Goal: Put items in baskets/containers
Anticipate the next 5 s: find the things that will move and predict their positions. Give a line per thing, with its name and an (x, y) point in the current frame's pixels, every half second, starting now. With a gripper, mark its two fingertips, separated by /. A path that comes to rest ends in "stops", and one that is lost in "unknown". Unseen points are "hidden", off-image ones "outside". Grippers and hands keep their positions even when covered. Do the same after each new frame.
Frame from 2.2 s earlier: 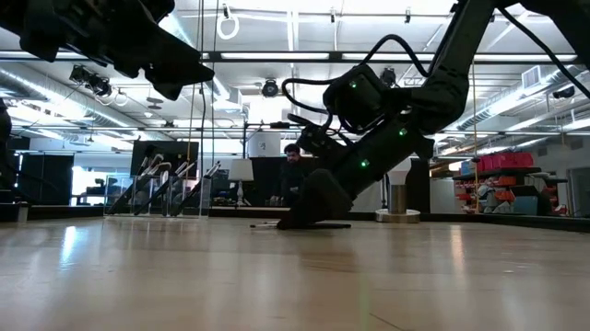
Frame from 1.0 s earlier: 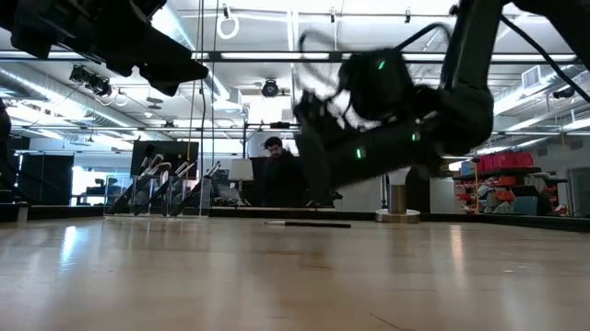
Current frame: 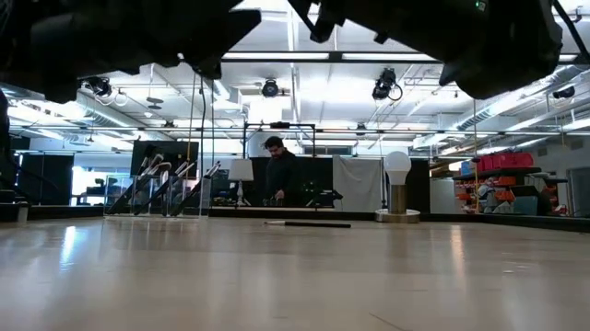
black makeup brush: hidden hidden hidden hidden (281, 52) (270, 114) (261, 164) (259, 158) (259, 158) (236, 148) (212, 137)
robot's left gripper: (259, 18)/outside outside outside outside (290, 64)/(290, 63) (263, 182)/(263, 181) (263, 184)/(262, 183) (266, 181)/(263, 178) (282, 157)/(276, 150) (280, 154)/(280, 153) (239, 142)/(239, 142)
robot's right gripper: outside outside outside outside outside (288, 98)/(297, 109) (258, 106)/(264, 112) (258, 102)/(259, 103) (259, 103)/(259, 103) (260, 107)/(261, 108) (267, 73)/(274, 85)

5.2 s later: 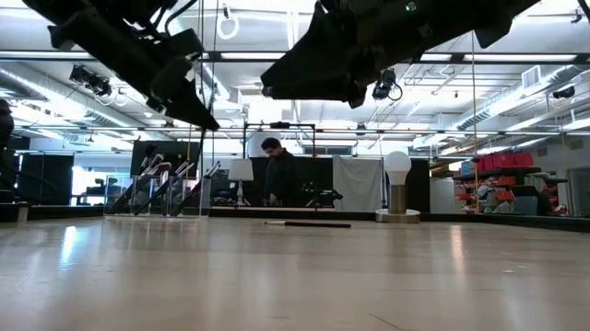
black makeup brush: (203, 133) (196, 158) (189, 183) (189, 190) stops
black makeup brush: (308, 224) (308, 224) (308, 224) (308, 224) (308, 224) (308, 224) (308, 224) (307, 225) (298, 207) (269, 117) (270, 45)
robot's left gripper: (218, 128)/(219, 128) (200, 140)/(201, 140) (201, 168)/(203, 168) (200, 174)/(202, 174) (202, 150)/(209, 149) (212, 121)/(211, 113) (203, 107)/(196, 98) (203, 103)/(195, 93) (201, 107)/(194, 99) (206, 109)/(191, 98) (245, 66)/(232, 49)
robot's right gripper: (264, 83)/(272, 95) (260, 80)/(267, 90) (260, 80)/(267, 90) (261, 81)/(268, 91) (262, 90)/(269, 99) (265, 171)/(278, 175) (276, 230)/(287, 227) (292, 246)/(293, 245) (271, 227)/(271, 227) (235, 82)/(236, 83) outside

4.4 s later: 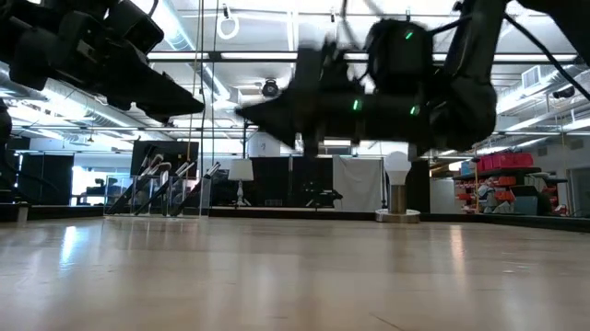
black makeup brush: (269, 131) (270, 60) (271, 16) (272, 15) (272, 28) (242, 74) (183, 133) (163, 175) (157, 183) (150, 190) (150, 190)
robot's left gripper: (204, 105)/(192, 96) (237, 76)/(221, 59) (285, 40)/(280, 25) (281, 16)/(279, 12) (283, 28)/(283, 27) (249, 91)/(249, 90) (181, 138)/(182, 138) (168, 168)/(169, 168) (163, 180)/(167, 181) (167, 152)/(175, 154) (191, 110)/(194, 105)
robot's right gripper: (235, 117)/(235, 118) (248, 2)/(248, 3) outside outside outside outside outside/(305, 11) outside/(304, 11) outside/(304, 11) (304, 10)/(304, 22) (368, 35)/(365, 41)

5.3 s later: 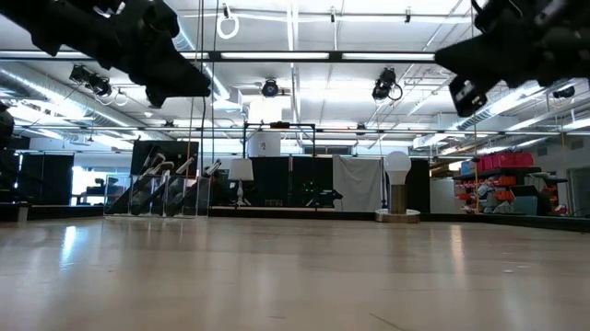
robot's left gripper: (210, 94)/(209, 86) (211, 86)/(209, 77) (211, 87)/(209, 77) (211, 87)/(209, 77) (211, 88)/(210, 79) (211, 89)/(211, 79) (197, 53)/(197, 52) (169, 62)/(169, 62) (165, 80)/(165, 80) (164, 91)/(164, 91) (166, 99)/(165, 99)
robot's right gripper: (434, 56)/(433, 56) (460, 81)/(460, 81) (471, 111)/(471, 111) (482, 95)/(482, 95) (486, 75)/(486, 75) stops

